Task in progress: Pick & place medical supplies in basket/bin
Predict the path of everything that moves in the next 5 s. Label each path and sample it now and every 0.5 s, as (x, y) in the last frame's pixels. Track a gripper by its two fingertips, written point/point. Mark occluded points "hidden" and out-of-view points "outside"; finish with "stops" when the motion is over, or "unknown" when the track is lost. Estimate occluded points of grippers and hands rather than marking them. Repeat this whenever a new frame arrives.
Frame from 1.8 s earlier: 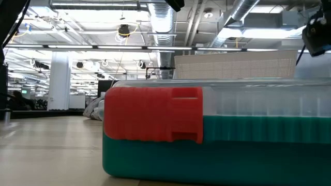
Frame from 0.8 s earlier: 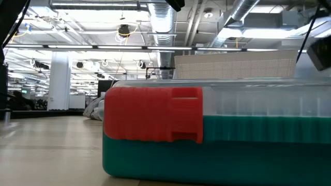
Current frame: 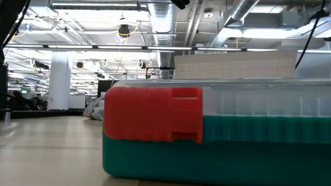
pink soft packet: hidden (250, 2) (258, 42) hidden hidden hidden hidden hidden hidden hidden hidden
robot's right gripper: outside outside (245, 47)/(252, 43) (229, 75)/(237, 71) (230, 75)/(237, 72) (232, 71)/(238, 71) (230, 70)/(237, 71) (232, 71)/(239, 70) (222, 65)/(232, 67) (229, 23)/(237, 28) outside/(267, 1)

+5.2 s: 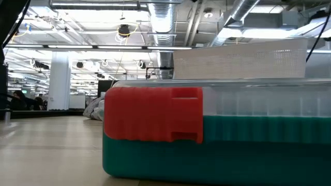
green plastic case with red latches: (228, 132) (228, 132) (228, 132) (229, 130) (232, 128) (234, 125) (229, 124) (219, 124) (209, 123) (205, 123) (205, 123)
robot's left gripper: (195, 3)/outside (189, 3)/outside outside outside (272, 80)/(313, 48) (225, 104)/(234, 102) (217, 94)/(223, 94) (188, 79)/(183, 79) (155, 99)/(146, 104) (168, 99)/(157, 104) (169, 99)/(154, 104)
robot's right gripper: outside/(284, 1) outside/(306, 26) outside outside outside outside outside outside outside outside outside

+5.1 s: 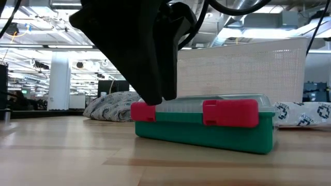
green plastic case with red latches: (205, 123) (199, 122) (203, 101) (224, 43) (231, 21) (213, 37) hidden hidden hidden hidden hidden
white perforated basket: (241, 82) (241, 82) (241, 82) (241, 82) (241, 82) (241, 82) (241, 82) (237, 83) (233, 83) stops
robot's left gripper: (169, 99)/(155, 104) (170, 120)/(154, 129) (171, 123)/(166, 127) (209, 27)/(209, 27) (232, 20)/(232, 20) (216, 34)/(216, 34) (222, 73)/(222, 73) (220, 80)/(225, 78) (217, 86)/(222, 84) (227, 78)/(231, 75) (240, 15)/(241, 9)

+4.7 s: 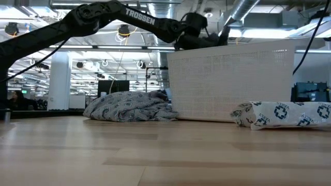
robot's left gripper: (236, 65)/(239, 61) outside outside (185, 9)/(186, 4) (161, 24)/(163, 24) (237, 59)/(244, 54) (248, 97)/(258, 93) (252, 106)/(263, 103) (252, 112)/(264, 108) (246, 109)/(257, 105) (250, 101)/(261, 96)

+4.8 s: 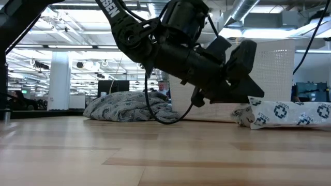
white package with blue logos: (284, 114) (284, 114) (284, 114) (284, 114) (295, 116) (300, 116) (300, 116) (300, 114) (299, 108) (295, 98) (290, 96)
robot's left gripper: (251, 99)/(262, 94) (248, 105)/(259, 101) (249, 102)/(260, 97) (247, 100)/(258, 95) (258, 117)/(270, 112) (277, 107)/(291, 101) (273, 110)/(286, 103) (275, 109)/(286, 103) (288, 104)/(288, 104) (284, 58)/(284, 58) (274, 50)/(274, 50)

